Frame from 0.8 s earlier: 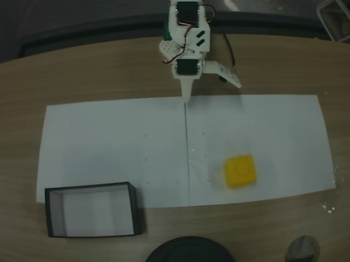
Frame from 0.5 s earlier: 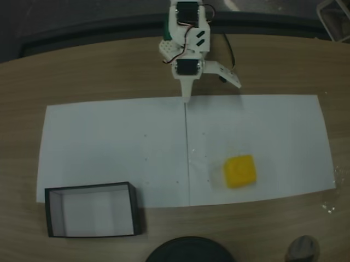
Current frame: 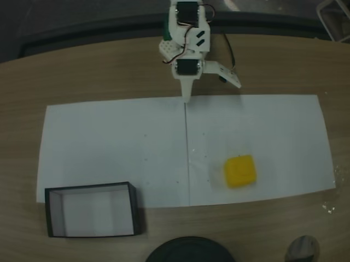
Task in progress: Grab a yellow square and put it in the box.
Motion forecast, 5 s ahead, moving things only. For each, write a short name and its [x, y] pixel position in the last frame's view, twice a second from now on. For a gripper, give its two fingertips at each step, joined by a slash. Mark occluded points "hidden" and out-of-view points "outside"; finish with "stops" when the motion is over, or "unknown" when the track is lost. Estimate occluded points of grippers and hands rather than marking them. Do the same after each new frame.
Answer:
yellow cube: [240, 171] [240, 171] [240, 171] [240, 171] [240, 171] [240, 171] [240, 171] [240, 171] [240, 171] [240, 171] [231, 170]
white robot gripper: [186, 100]/[186, 102] [186, 100]/[186, 102] [193, 101]/[193, 102] [222, 100]/[223, 100] [248, 91]/[254, 84] [234, 67]/[238, 39] [238, 93]/[257, 73] [240, 117]/[261, 116] [240, 137]/[258, 156] [241, 157]/[255, 195] [231, 158]/[238, 180]

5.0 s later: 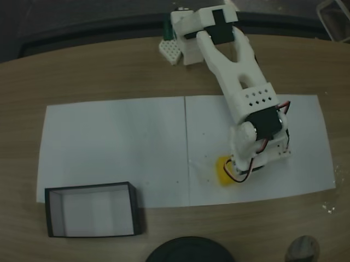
yellow cube: [231, 170] [135, 192] [82, 210] [92, 218] [97, 219] stops
white robot gripper: [231, 158]/[238, 180] [141, 182]/[135, 202] [90, 200]/[75, 222] [90, 198]/[78, 215] [86, 187]/[78, 192] outside outside outside [185, 56]/[185, 54] [187, 68]/[187, 67] [189, 83]/[189, 83]

